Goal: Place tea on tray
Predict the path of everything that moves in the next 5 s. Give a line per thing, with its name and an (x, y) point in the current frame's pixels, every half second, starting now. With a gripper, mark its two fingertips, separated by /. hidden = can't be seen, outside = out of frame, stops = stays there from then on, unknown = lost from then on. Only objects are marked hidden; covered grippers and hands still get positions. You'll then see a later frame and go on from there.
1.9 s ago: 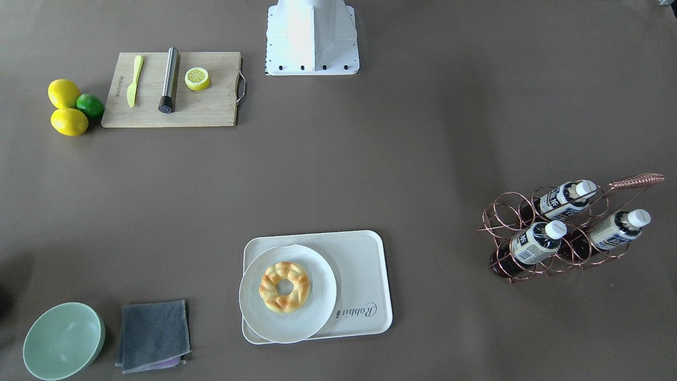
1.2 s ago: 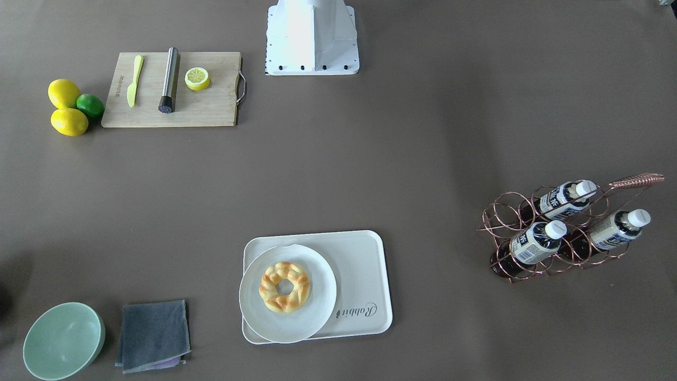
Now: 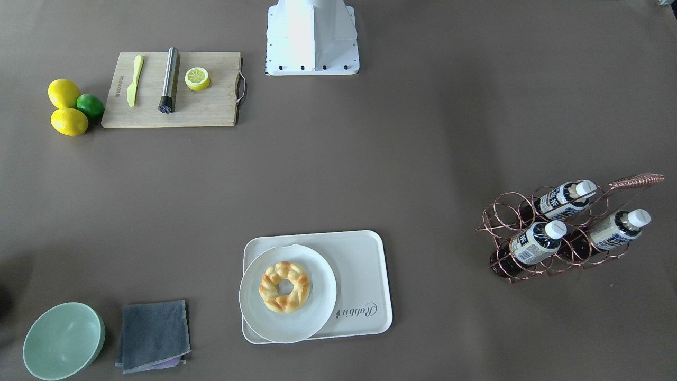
tea bottle with white cap: (557, 201) (557, 201) (557, 201) (557, 201) (557, 201) (557, 201) (557, 201) (557, 201) (557, 201) (560, 193) (567, 161)
robot's left gripper: outside outside outside outside (659, 139)/(618, 135) (613, 166)/(570, 164) (608, 184)/(566, 183) (604, 191)/(566, 190) (592, 192)/(575, 192) (598, 180)/(582, 179) (644, 148)/(627, 147)

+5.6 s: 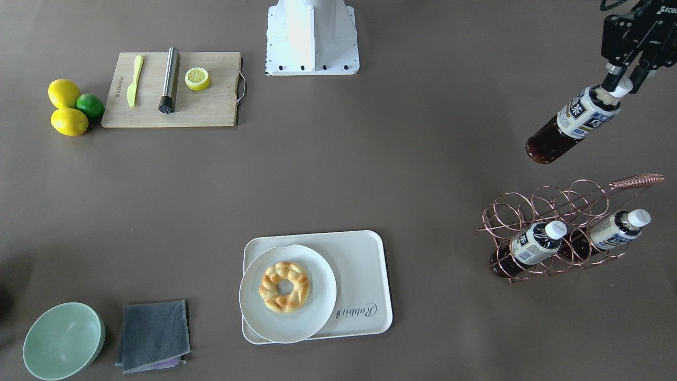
tea bottle with white cap: (574, 123) (459, 128) (357, 134) (340, 136) (322, 138) (309, 140) stops
robot's left gripper: (628, 93)/(609, 91) (489, 97)/(471, 95) (366, 112)/(349, 111) (327, 122)/(311, 120) (324, 123)/(309, 122) (337, 114)/(295, 110) (389, 118)/(343, 112) (489, 131)/(442, 123) (564, 141)/(518, 134) (589, 132)/(546, 125) (593, 130)/(550, 123)
robot's right gripper: outside outside outside outside outside outside (95, 131)/(51, 146) (250, 114)/(205, 123) (315, 107)/(268, 113) (327, 116)/(283, 121) (324, 122)/(293, 125)

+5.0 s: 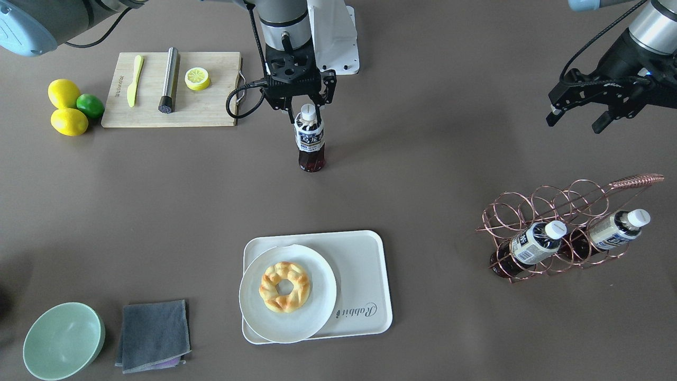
tea bottle with white cap: (309, 140) (312, 140) (325, 171) (341, 212) (354, 245) (365, 271) stops
robot's left gripper: (593, 130)/(550, 123) (594, 130)/(551, 124) (620, 116)/(580, 108) (638, 104)/(601, 97) (643, 99)/(608, 94) (645, 97)/(610, 92) (648, 94)/(613, 90) (648, 94)/(613, 90) (653, 95)/(618, 90) outside/(653, 88) outside/(676, 90)
robot's right gripper: (324, 122)/(293, 125) (321, 122)/(305, 124) (321, 137)/(304, 139) (359, 213)/(339, 214) (381, 267)/(361, 267) (383, 274)/(363, 275) (383, 272)/(363, 273) (384, 271)/(363, 272) (399, 255)/(346, 258) (314, 225)/(251, 231) (115, 193)/(54, 203)

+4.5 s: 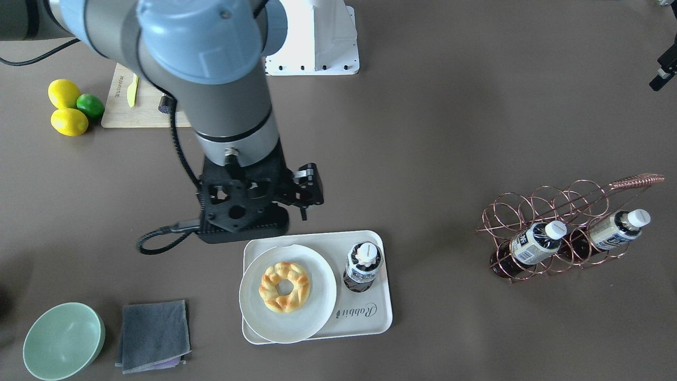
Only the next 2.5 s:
robot's left gripper: outside/(654, 88) outside outside outside outside outside
robot's right gripper: (308, 225)/(245, 231) (109, 192)/(49, 201) outside outside outside outside

